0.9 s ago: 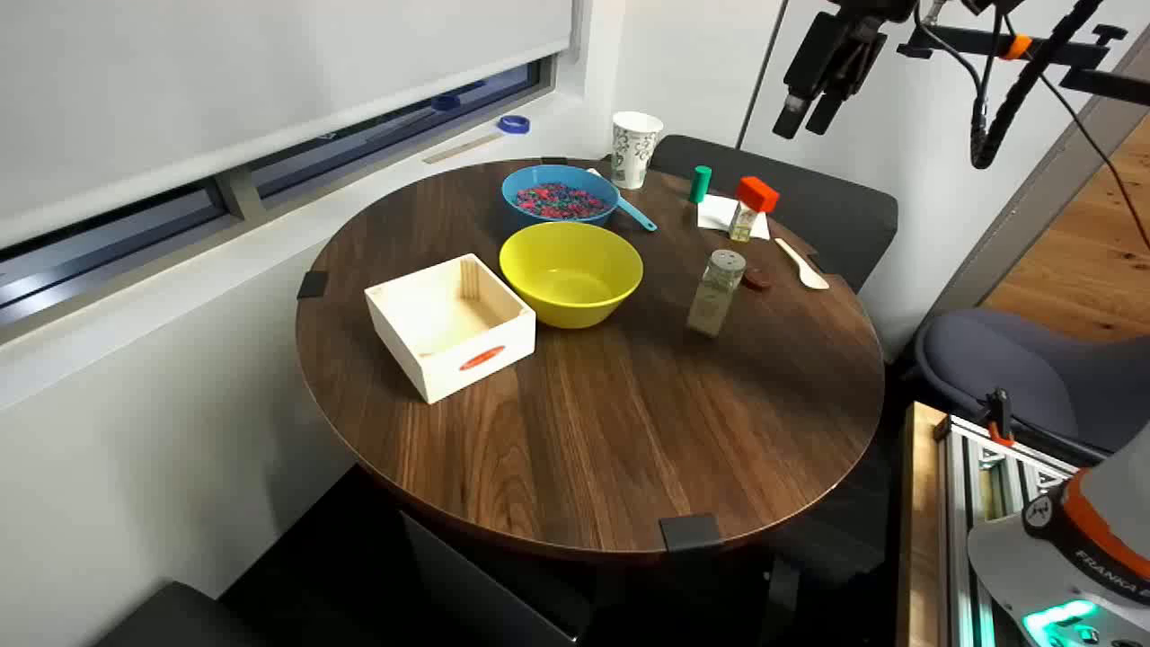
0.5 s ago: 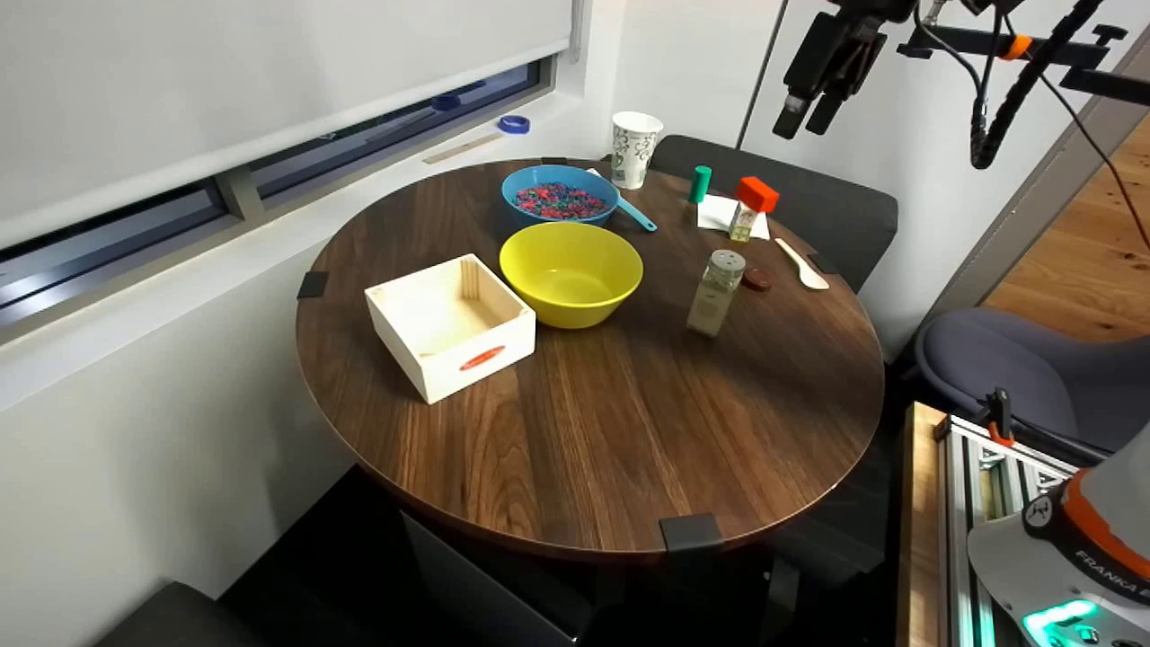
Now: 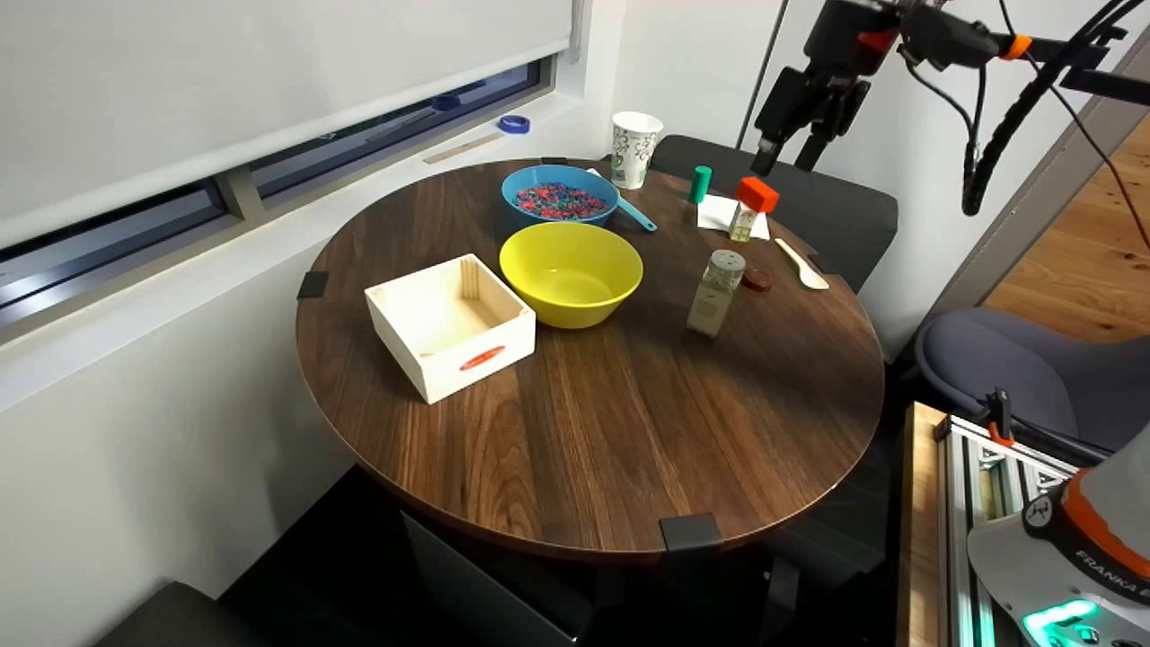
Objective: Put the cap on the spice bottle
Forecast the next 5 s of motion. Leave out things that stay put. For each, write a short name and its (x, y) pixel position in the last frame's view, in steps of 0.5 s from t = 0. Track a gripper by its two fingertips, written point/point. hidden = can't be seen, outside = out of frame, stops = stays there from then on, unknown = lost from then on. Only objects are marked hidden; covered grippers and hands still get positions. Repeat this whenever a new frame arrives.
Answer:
brown bottle cap: (755, 280) (755, 280) (755, 280) (755, 280) (755, 280) (759, 279) (751, 261) (745, 228) (738, 212) (732, 220) (737, 234)
gripper: (801, 165)/(762, 171) (790, 233)/(744, 237) (803, 271)/(754, 276) (803, 272)/(755, 279) (790, 271)/(743, 278) (775, 282)/(750, 286) (763, 267)/(739, 274) (761, 225)/(736, 234) (757, 202)/(731, 211) (748, 220)/(723, 226) (755, 233)/(729, 239)

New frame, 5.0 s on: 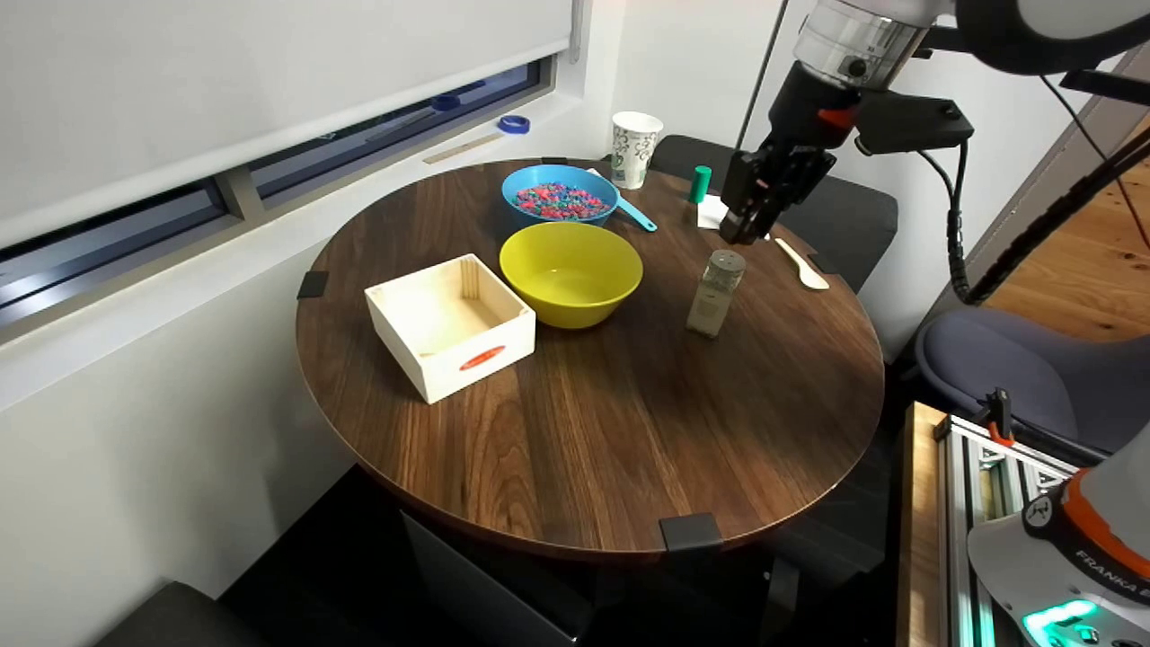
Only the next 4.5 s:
brown bottle cap: (737, 234) (738, 239) (739, 239) (736, 245) (733, 248) (730, 256) stops
gripper: (755, 233)/(729, 239) (755, 241)/(730, 246) (755, 241)/(729, 247) (755, 244)/(729, 250) (750, 247)/(724, 255) (749, 255)/(723, 263) (748, 258)/(722, 267) (746, 260)/(720, 268) (744, 258)/(718, 267) (759, 249)/(709, 265)

